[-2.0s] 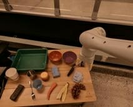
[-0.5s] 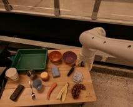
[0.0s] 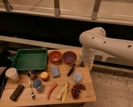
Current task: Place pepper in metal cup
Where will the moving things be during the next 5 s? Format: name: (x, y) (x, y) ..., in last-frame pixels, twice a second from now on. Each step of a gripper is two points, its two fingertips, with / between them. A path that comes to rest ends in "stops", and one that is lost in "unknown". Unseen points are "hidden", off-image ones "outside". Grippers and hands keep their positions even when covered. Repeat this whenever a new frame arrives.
robot's right gripper: (78, 63)/(92, 69) (76, 64)/(90, 68) (59, 65)/(73, 68) (54, 68)/(68, 70) (53, 73)/(66, 76) (46, 79)/(59, 83) (45, 80)/(57, 84) (46, 81)/(58, 84) (49, 80)/(61, 83) (50, 81)/(61, 85) (51, 84)/(58, 86)

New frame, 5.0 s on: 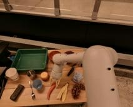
red chili pepper: (51, 90) (53, 90) (52, 80) (47, 70) (47, 69) (44, 65) (36, 59) (34, 59) (33, 59) (32, 59) (31, 60)
robot's right gripper: (51, 84)/(58, 86) (55, 84)/(56, 84) (54, 75)/(55, 75) (49, 65)/(50, 66) (49, 65)/(50, 65) (46, 59)/(47, 59) (36, 53)/(37, 53) (35, 53)/(36, 53) (34, 53)/(35, 53) (33, 53)/(34, 53) (32, 53)/(33, 53)

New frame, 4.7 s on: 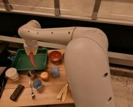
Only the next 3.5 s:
red chili pepper: (32, 59) (30, 61) (27, 62) (27, 64) (28, 66) (29, 68) (32, 68) (32, 69)
robot's right gripper: (33, 53)/(34, 53) (31, 53)/(32, 53) (28, 56)/(29, 56) (29, 56)/(30, 56) (29, 60)/(30, 60) (30, 62)/(33, 63) (29, 62)/(39, 62) (26, 63)/(39, 64)

